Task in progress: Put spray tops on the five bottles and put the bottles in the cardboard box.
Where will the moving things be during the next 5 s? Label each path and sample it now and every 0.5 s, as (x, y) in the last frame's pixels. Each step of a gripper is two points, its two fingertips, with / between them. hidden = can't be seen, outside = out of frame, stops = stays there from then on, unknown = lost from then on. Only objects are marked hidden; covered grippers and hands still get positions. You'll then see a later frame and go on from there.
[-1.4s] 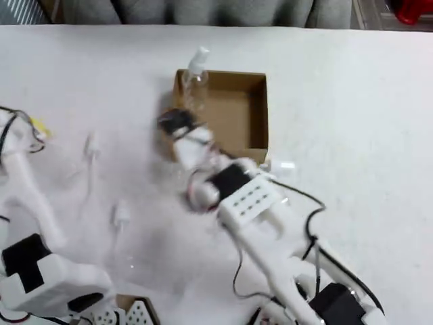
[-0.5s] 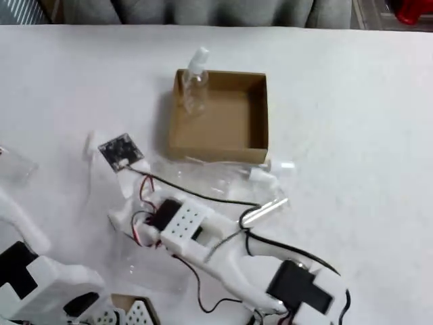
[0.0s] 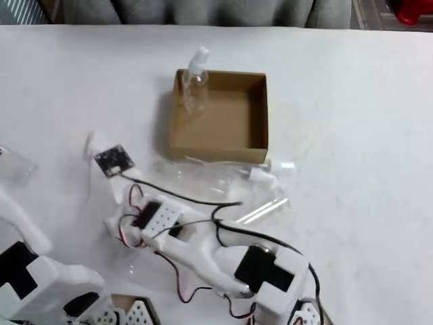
clear plastic bottle: (6, 160) (50, 164) (94, 167) (138, 171) (141, 174) (145, 177) (146, 179) (145, 178) (139, 179) (134, 179) (133, 179)
left gripper: outside outside outside (124, 162)/(154, 155) (126, 167)/(158, 160) (127, 171)/(163, 165) (127, 173)/(163, 166) (125, 173)/(161, 164) (124, 173)/(158, 168) (123, 171)/(156, 171) (123, 171)/(156, 172)
right gripper: (114, 224)/(129, 215) (180, 213)/(194, 205) (246, 202)/(260, 196) (312, 191)/(326, 186) (321, 191)/(335, 189) (329, 192)/(345, 192) (333, 191)/(349, 193) (334, 191)/(350, 192) (334, 191)/(350, 192) (340, 183)/(355, 185) (347, 184)/(362, 188)

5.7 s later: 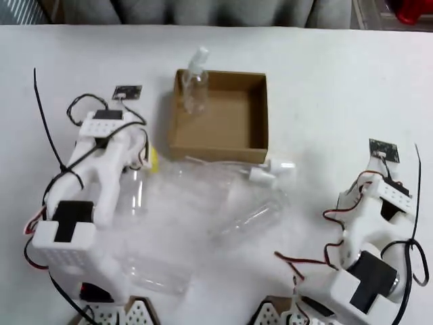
clear plastic bottle: (133, 179) (129, 175) (121, 158) (111, 138) (161, 140) (176, 157) (182, 168) (183, 172) stops
white spray top: hidden hidden hidden (364, 149) (336, 108) (261, 56) (204, 51) (197, 72) (192, 90) (191, 114) (191, 135)
left gripper: (123, 171)/(156, 172) (118, 167)/(151, 168) (105, 147)/(141, 146) (89, 123)/(130, 118) (143, 121)/(183, 127) (160, 139)/(199, 148) (169, 149)/(205, 162) (170, 150)/(205, 168) (172, 149)/(202, 172) stops
right gripper: (347, 197)/(362, 202) (350, 187)/(365, 192) (353, 164)/(371, 168) (354, 137)/(377, 141) (323, 94)/(351, 97) (244, 43)/(277, 40) (183, 42)/(218, 36) (178, 64)/(210, 57) (175, 82)/(203, 74) (174, 109)/(204, 97) (179, 125)/(210, 110)

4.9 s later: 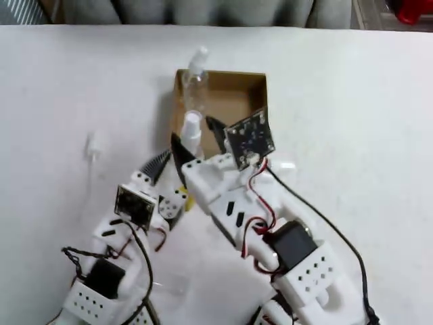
clear plastic bottle: (183, 175) (183, 172) (182, 173) (183, 173) (183, 170) (179, 153) (169, 120) (185, 121) (193, 128) (190, 134) (187, 140)
white spray top: (191, 135) (189, 135) (188, 139) (187, 139) (183, 134) (170, 118) (158, 75) (169, 72) (175, 81) (173, 91) (172, 100)
left gripper: (171, 149)/(200, 174) (173, 147)/(208, 164) (173, 147)/(206, 168) (173, 147)/(206, 167) (169, 146)/(207, 159) (158, 132)/(199, 141) (150, 100)/(188, 102) (166, 100)/(203, 100) (174, 107)/(210, 107) (171, 113)/(208, 115) (168, 119)/(206, 122)
right gripper: (173, 133)/(206, 116) (200, 94)/(225, 84) (197, 103)/(211, 99) (213, 106)/(220, 104) (240, 118)/(247, 115) (234, 150)/(241, 147) (213, 163)/(219, 161) (191, 172)/(198, 167) (184, 175)/(190, 170) (185, 177)/(191, 171) (186, 178)/(191, 172)

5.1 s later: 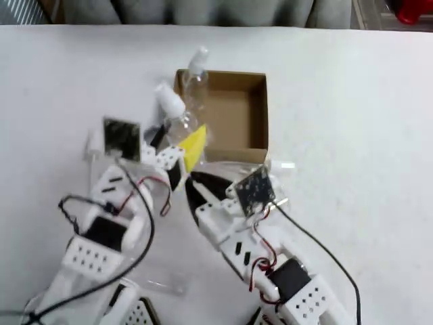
clear plastic bottle: (187, 141) (186, 147) (187, 155) (178, 133) (177, 106) (185, 100) (186, 103) (187, 105) (187, 107) stops
white spray top: (171, 102) (174, 107) (172, 124) (156, 118) (158, 85) (168, 76) (172, 78) (175, 80) (177, 83) (179, 85) (181, 83)
left gripper: (168, 121)/(206, 124) (170, 129)/(206, 133) (168, 138)/(207, 143) (150, 123)/(194, 123) (156, 93)/(189, 93) (166, 85)/(196, 85) (168, 89)/(198, 89) (170, 91)/(200, 91) (171, 93)/(201, 94) stops
right gripper: (187, 178)/(191, 172) (184, 179)/(189, 174) (183, 179)/(190, 172) (196, 177)/(201, 174) (233, 155)/(240, 152) (276, 134)/(283, 135) (277, 132)/(284, 132) stops

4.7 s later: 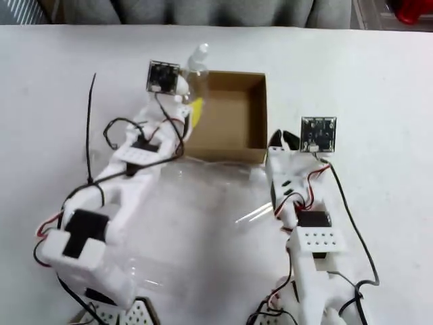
left gripper: (173, 95)/(202, 97) (174, 93)/(203, 95) (174, 95)/(206, 98) (172, 95)/(211, 101) (162, 100)/(212, 110) (146, 113)/(202, 126) (91, 126)/(154, 128) (25, 134)/(93, 121) (2, 137)/(64, 118) (1, 140)/(52, 118) (0, 142)/(44, 118)
right gripper: (278, 130)/(284, 131) (278, 130)/(284, 131) (278, 130)/(284, 131) (278, 130)/(284, 131) (277, 130)/(283, 131) (276, 130)/(282, 131) (275, 133)/(281, 134) (254, 149)/(260, 147) (217, 193)/(225, 176) (178, 251)/(187, 210) (153, 289)/(162, 236)

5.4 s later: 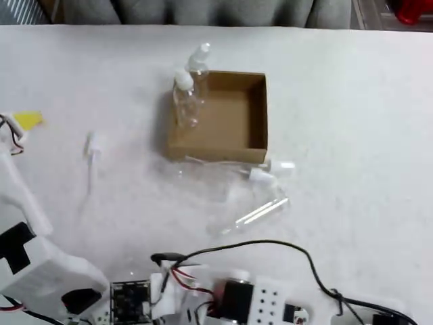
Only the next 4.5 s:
clear plastic bottle: (152, 277) (148, 271) (148, 246) (149, 220) (152, 202) (160, 194) (157, 194) (124, 184) (82, 172) (57, 165)
left gripper: (0, 141)/(43, 116) (0, 138)/(39, 112) (25, 149)/(69, 121) (50, 159)/(98, 130) (78, 179)/(129, 153) (112, 213)/(163, 195) (120, 210)/(161, 192) (92, 190)/(127, 172) (55, 165)/(85, 148) (33, 150)/(60, 134)
right gripper: (148, 296)/(151, 257) (148, 286)/(156, 251) (151, 257)/(163, 228) (154, 228)/(171, 205) (161, 207)/(181, 188) (173, 195)/(194, 177) (176, 192)/(201, 172) (171, 193)/(196, 172) (164, 195)/(189, 174) (159, 196)/(184, 175)

